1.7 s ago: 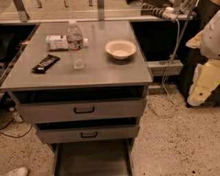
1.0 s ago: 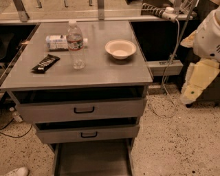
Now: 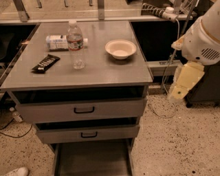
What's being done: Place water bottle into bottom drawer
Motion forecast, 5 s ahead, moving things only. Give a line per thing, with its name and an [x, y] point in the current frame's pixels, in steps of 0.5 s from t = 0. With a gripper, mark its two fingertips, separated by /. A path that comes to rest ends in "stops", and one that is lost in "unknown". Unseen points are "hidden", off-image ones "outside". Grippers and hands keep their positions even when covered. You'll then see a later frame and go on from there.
robot gripper with yellow fingers: [174, 100]/[172, 46] [151, 87]/[159, 40] [139, 78]/[151, 37] [133, 74]/[146, 36] [119, 73]/[131, 36] [107, 71]/[118, 36] [98, 65]/[109, 32] [88, 61]/[100, 29] [83, 61]/[96, 29] [78, 58]/[89, 28] [75, 58]/[86, 29]

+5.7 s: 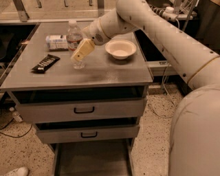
clear water bottle with red label: [76, 46] [76, 46] [76, 46] [76, 46] [75, 45] [75, 45] [78, 44] [86, 51] [95, 62] [98, 66] [103, 76]
robot gripper with yellow fingers: [74, 60]/[83, 31] [72, 60]/[81, 30] [70, 59]/[79, 31] [68, 58]/[78, 32] [68, 55]/[76, 34] [68, 53]/[75, 36] [71, 51]/[78, 36] [78, 59]/[86, 43] [87, 71]/[95, 53] [88, 75]/[97, 56] [92, 85]/[102, 66]

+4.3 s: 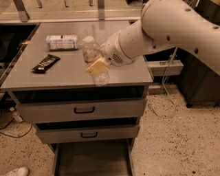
clear water bottle with red label: [96, 62] [101, 73] [103, 84] [104, 97] [104, 109] [100, 134] [98, 146] [98, 149] stops
robot gripper with yellow fingers: [87, 71]/[95, 53] [91, 82]/[100, 63] [92, 93]/[102, 74] [92, 104]/[102, 86] [92, 115]/[102, 98] [89, 139]/[99, 124] [87, 149]/[98, 136] [87, 152]/[98, 139] [88, 152]/[98, 140] [88, 151]/[98, 141] [89, 150]/[98, 142]

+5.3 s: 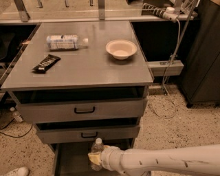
clear water bottle with red label: [97, 155] [98, 158] [98, 162] [99, 164] [99, 167] [100, 167] [101, 166] [101, 165] [102, 165] stops
robot gripper with yellow fingers: [89, 155]/[98, 147] [90, 158]/[100, 150] [91, 161]/[101, 154] [92, 163]/[102, 157] [93, 165]/[103, 159] [94, 165]/[104, 160] [95, 164]/[105, 159] [95, 162]/[105, 158] [96, 162]/[106, 158] [97, 161]/[108, 158] [98, 160]/[109, 157]

